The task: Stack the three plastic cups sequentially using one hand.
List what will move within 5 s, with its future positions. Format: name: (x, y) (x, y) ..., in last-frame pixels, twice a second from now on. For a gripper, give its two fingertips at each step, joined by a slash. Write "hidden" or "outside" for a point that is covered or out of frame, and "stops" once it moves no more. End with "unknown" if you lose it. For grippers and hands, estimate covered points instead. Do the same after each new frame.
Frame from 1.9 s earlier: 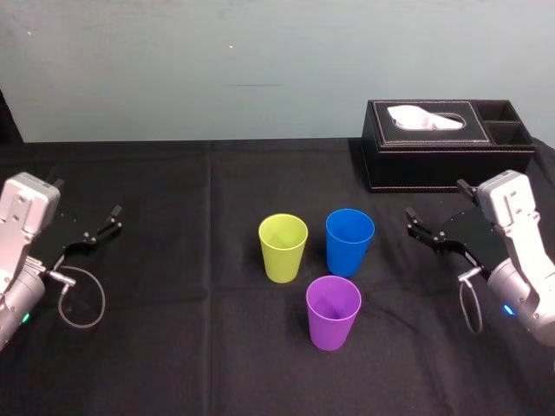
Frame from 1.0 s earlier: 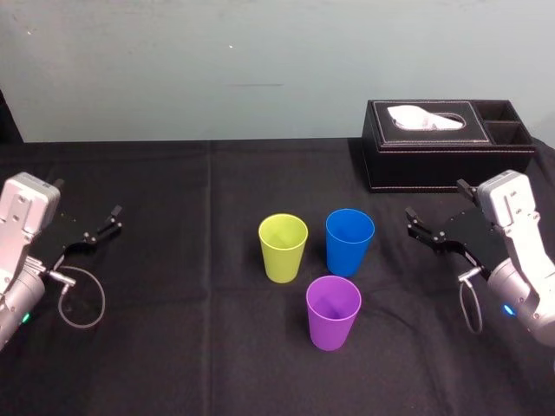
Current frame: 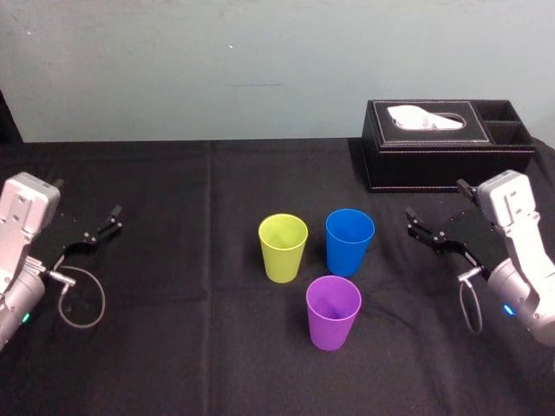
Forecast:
robot's right gripper: (407, 206)/(454, 181) (403, 205)/(450, 182) (409, 199)/(458, 174) (412, 215)/(460, 182) (400, 260)/(445, 222) (396, 302)/(439, 263) (378, 341)/(420, 299) (364, 355)/(404, 312) (348, 357)/(388, 315) (338, 352)/(378, 311) (332, 344)/(372, 305)

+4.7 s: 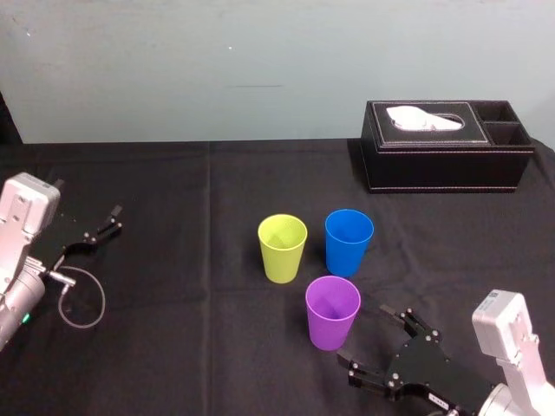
purple plastic cup: (332, 312) (332, 312) (332, 312) (332, 312) (332, 312) (332, 312) (333, 311) (334, 310) (341, 284) (331, 252) (316, 220)
robot's right gripper: (335, 348)/(375, 308) (329, 341)/(369, 302) (323, 337)/(362, 299) (314, 330)/(354, 293) (305, 323)/(345, 287) (306, 321)/(343, 288) (310, 316)/(339, 291) (310, 316)/(339, 291) (315, 296)/(345, 270) (315, 238)/(348, 211) (292, 210)/(325, 184)

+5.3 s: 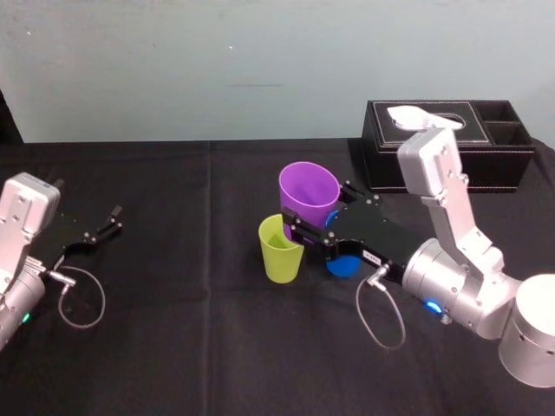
purple plastic cup: (307, 200) (292, 199) (288, 200) (285, 202) (284, 206) (284, 215) (284, 221) (283, 224) (283, 231) (283, 237) (283, 241)
robot's right gripper: (281, 206)/(313, 181) (268, 204)/(300, 181) (264, 203)/(295, 181) (262, 205)/(293, 183) (260, 209)/(291, 187) (261, 217)/(291, 195) (261, 225)/(291, 204) (259, 226)/(294, 201) (256, 228)/(298, 199) (259, 219)/(302, 190) (289, 214)/(334, 183)

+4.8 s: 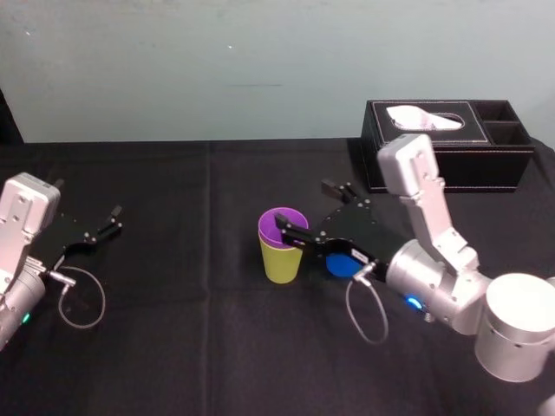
robot's right gripper: (275, 212)/(319, 182) (318, 224)/(363, 193) (354, 246)/(399, 218) (360, 265)/(404, 240) (354, 268)/(397, 244) (342, 266)/(384, 242) (334, 262)/(374, 239) (327, 254)/(367, 232) (321, 245)/(361, 225) (318, 242)/(359, 221) (319, 241)/(358, 222)

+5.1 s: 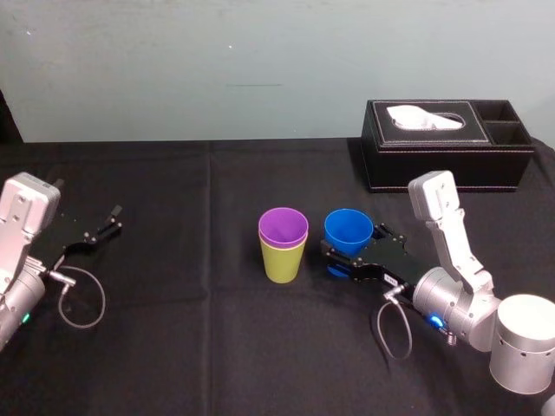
blue plastic cup: (347, 242) (346, 241) (348, 239) (353, 226) (343, 212) (325, 201) (306, 190) (300, 193) (294, 197) (288, 200) (287, 206)
robot's right gripper: (320, 240)/(357, 222) (324, 238)/(353, 223) (324, 238)/(354, 223) (332, 224)/(363, 209) (326, 198)/(357, 180) (301, 182)/(333, 162) (280, 190)/(312, 169) (274, 194)/(305, 173) (268, 195)/(299, 174) (264, 200)/(294, 179) (263, 206)/(293, 185)

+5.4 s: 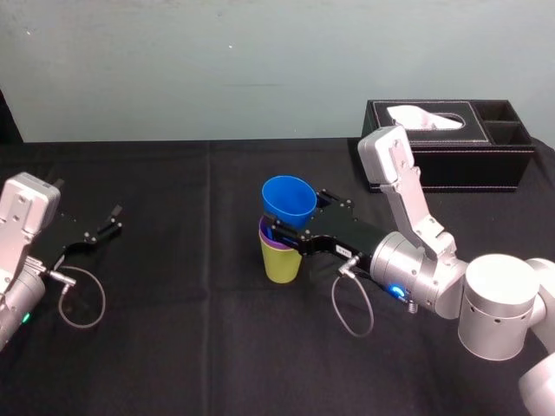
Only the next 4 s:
blue plastic cup: (287, 211) (288, 213) (285, 226) (283, 236) stops
robot's right gripper: (264, 211)/(294, 191) (265, 212)/(295, 192) (260, 217)/(301, 189) (259, 217)/(301, 189) (273, 207)/(316, 179) (322, 205)/(366, 179) (349, 215)/(393, 191) stops

